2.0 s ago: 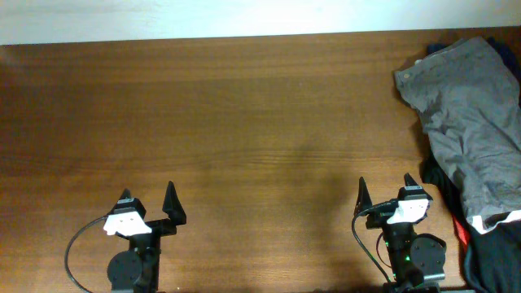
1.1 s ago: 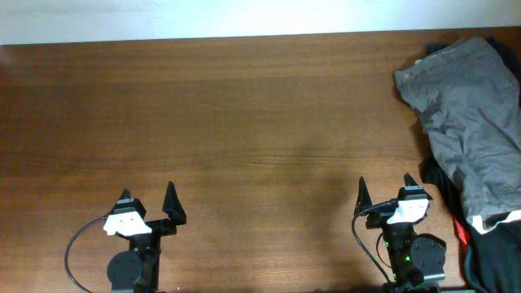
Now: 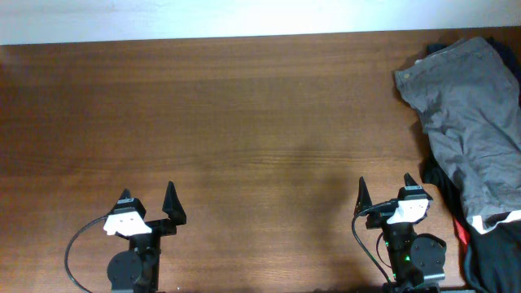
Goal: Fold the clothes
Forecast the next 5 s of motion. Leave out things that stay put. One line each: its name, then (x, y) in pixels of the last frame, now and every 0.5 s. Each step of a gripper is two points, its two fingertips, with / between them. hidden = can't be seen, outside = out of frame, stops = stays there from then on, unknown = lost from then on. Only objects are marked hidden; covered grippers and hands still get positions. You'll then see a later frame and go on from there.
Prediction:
grey shorts: (472, 127) (472, 127) (472, 127) (472, 127) (472, 127) (472, 127) (472, 127) (472, 127) (472, 127) (473, 127) (435, 129)
robot's left gripper: (128, 190)/(168, 183) (128, 190)/(168, 183) (128, 190)/(168, 183) (128, 190)/(168, 183) (128, 190)/(168, 183) (139, 187)/(179, 184) (159, 182)/(199, 198) (156, 129)/(196, 126) (170, 145)/(206, 138) stops
robot's right gripper: (362, 178)/(404, 175) (362, 178)/(404, 175) (362, 178)/(404, 175) (362, 178)/(404, 175) (362, 178)/(404, 175) (334, 193)/(364, 179) (352, 185)/(388, 174) (361, 121)/(403, 127) (405, 96)/(437, 111) (396, 87)/(428, 103) (415, 101)/(416, 101)

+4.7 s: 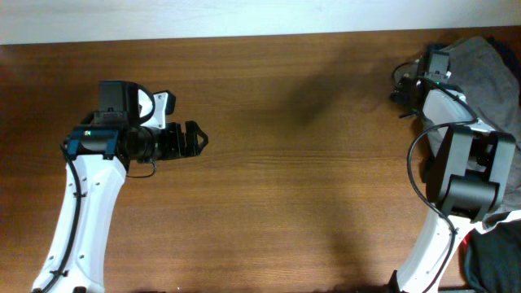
grey shorts: (474, 127) (401, 130) (327, 133) (296, 137) (289, 141) (287, 146) (289, 148) (286, 161) stops
robot's left gripper: (170, 145)/(206, 139) (171, 145)/(206, 139) (140, 121)/(178, 114) (116, 136)/(159, 128) (139, 157)/(164, 152) (213, 166)/(219, 166) (207, 141)/(217, 141) (163, 103)/(163, 103) (201, 158)/(214, 156) (188, 130)/(215, 127) (182, 128)/(202, 123)
robot's right gripper: (402, 94)/(425, 107) (422, 76)/(422, 77) (288, 102)/(289, 102) (252, 140)/(252, 140) (253, 142)/(254, 142) (265, 128)/(266, 128) (270, 136)/(270, 135) (275, 166)/(314, 151) (350, 135)/(390, 144) (355, 144)/(392, 154) (353, 147)/(390, 154)

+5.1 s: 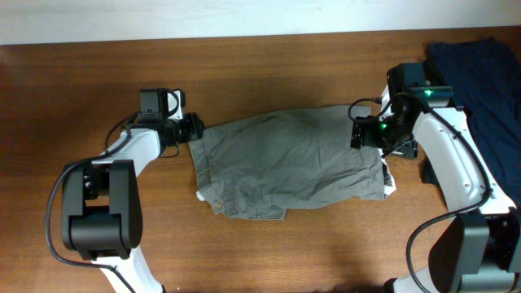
grey shorts: (287, 163) (287, 163) (286, 167) (283, 171) (278, 171) (277, 156) (274, 127) (264, 126) (248, 159) (240, 153) (237, 141)
robot's left gripper: (188, 128)/(203, 124) (198, 137)/(218, 134) (199, 147)/(199, 147) (189, 148)/(189, 148) (188, 149)/(188, 149) (184, 145)/(185, 145) (162, 106)/(163, 106) (111, 118)/(112, 118) (70, 133)/(71, 133) (120, 49)/(121, 49) (106, 69)/(143, 71)
robot's right gripper: (353, 144)/(389, 151) (352, 139)/(389, 147) (352, 131)/(388, 138) (359, 92)/(384, 98) (332, 110)/(349, 113) (344, 107)/(344, 107) (384, 74)/(384, 74) (421, 93)/(421, 93) (447, 101)/(447, 101) (383, 42)/(383, 42) (382, 57)/(405, 69)

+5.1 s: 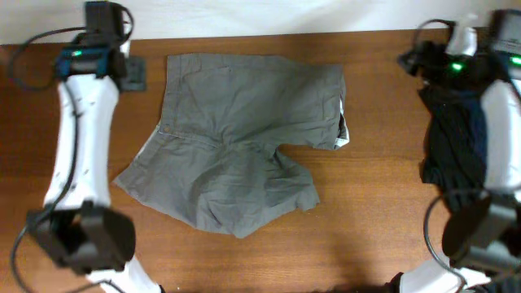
grey shorts: (237, 141) (237, 141) (237, 141) (240, 142) (254, 147) (265, 151) (262, 151) (287, 156) (287, 156) (258, 161) (238, 164)
robot's left gripper: (91, 75)/(130, 76) (31, 126)/(89, 118) (109, 169)/(148, 162) (141, 187)/(169, 182) (146, 191)/(173, 187) (146, 191)/(173, 186) (154, 187)/(179, 182) (154, 186)/(180, 181) (184, 193)/(208, 191) (199, 198)/(199, 198) (143, 200)/(143, 200)
robot's right gripper: (399, 61)/(422, 75) (407, 100)/(435, 110) (345, 179)/(371, 184) (304, 198)/(315, 197) (347, 161)/(361, 162) (340, 201)/(370, 208) (333, 200)/(333, 200) (349, 183)/(384, 191) (358, 202)/(386, 215) (356, 189)/(386, 201) (338, 204)/(361, 212)

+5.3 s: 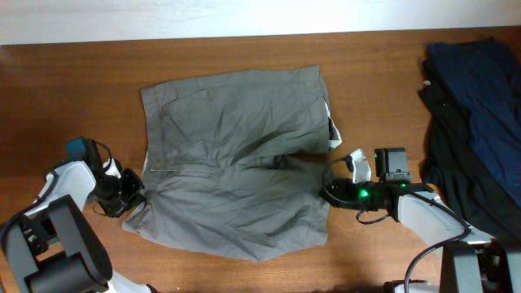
grey shorts: (234, 164) (234, 164) (234, 165) (233, 165) (233, 164) (232, 162) (233, 158) (234, 164) (230, 146) stops
robot's right gripper: (320, 192)/(331, 193) (343, 165)/(356, 171) (308, 236)/(328, 238) (329, 230)/(331, 230) (318, 237)/(346, 238) (297, 203)/(297, 203) (309, 200)/(331, 196) (313, 222)/(329, 219) (315, 145)/(316, 145) (337, 173)/(359, 179) (306, 180)/(321, 177)

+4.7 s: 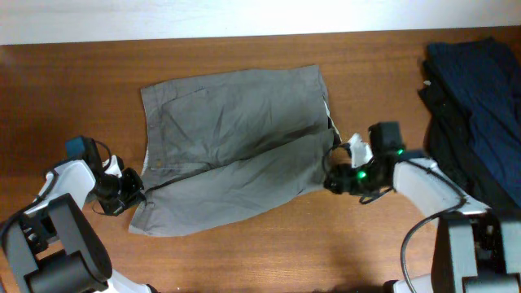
grey shorts: (232, 146) (233, 148) (237, 150) (237, 150) (236, 151) (236, 151) (239, 150) (239, 150) (247, 158) stops
robot's left gripper: (143, 198)/(143, 198) (143, 197)/(143, 197) (144, 198)/(144, 198) (140, 216)/(142, 214) (144, 228)/(153, 221) (160, 244)/(168, 237) (157, 235)/(171, 222) (164, 235)/(167, 233) (164, 238)/(166, 236) (156, 239)/(169, 228) (154, 242)/(171, 227)
robot's right gripper: (324, 185)/(343, 187) (311, 199)/(313, 199) (339, 195)/(339, 195) (322, 197)/(344, 195) (319, 222)/(329, 223) (335, 191)/(336, 191) (340, 189)/(340, 189) (341, 189)/(341, 189) (340, 218)/(370, 225) (336, 221)/(364, 227) (324, 236)/(347, 247)

